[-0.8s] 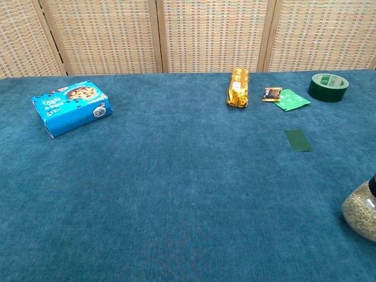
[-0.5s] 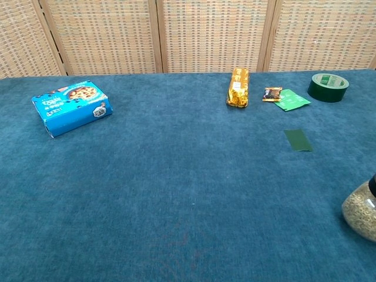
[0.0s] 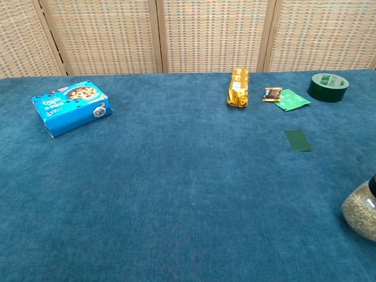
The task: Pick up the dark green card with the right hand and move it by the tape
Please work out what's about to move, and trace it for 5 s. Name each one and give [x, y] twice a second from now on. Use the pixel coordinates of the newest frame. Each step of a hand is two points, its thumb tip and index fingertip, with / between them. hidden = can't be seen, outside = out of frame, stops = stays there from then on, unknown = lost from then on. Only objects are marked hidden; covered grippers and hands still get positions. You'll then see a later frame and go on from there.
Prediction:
dark green card: [298, 140] [298, 140] [298, 140] [298, 140] [298, 140] [297, 138] [296, 132] [297, 128] [299, 132] [299, 131] [298, 105]
right robot hand: outside [311, 134]/[287, 110] [306, 143]/[284, 119] [300, 151]/[280, 127] [300, 153]/[281, 130] [299, 148]/[285, 127] [296, 133]/[286, 116] [298, 122]/[288, 109] [303, 127]/[293, 119] [303, 126]/[299, 122] [304, 94]/[302, 90]

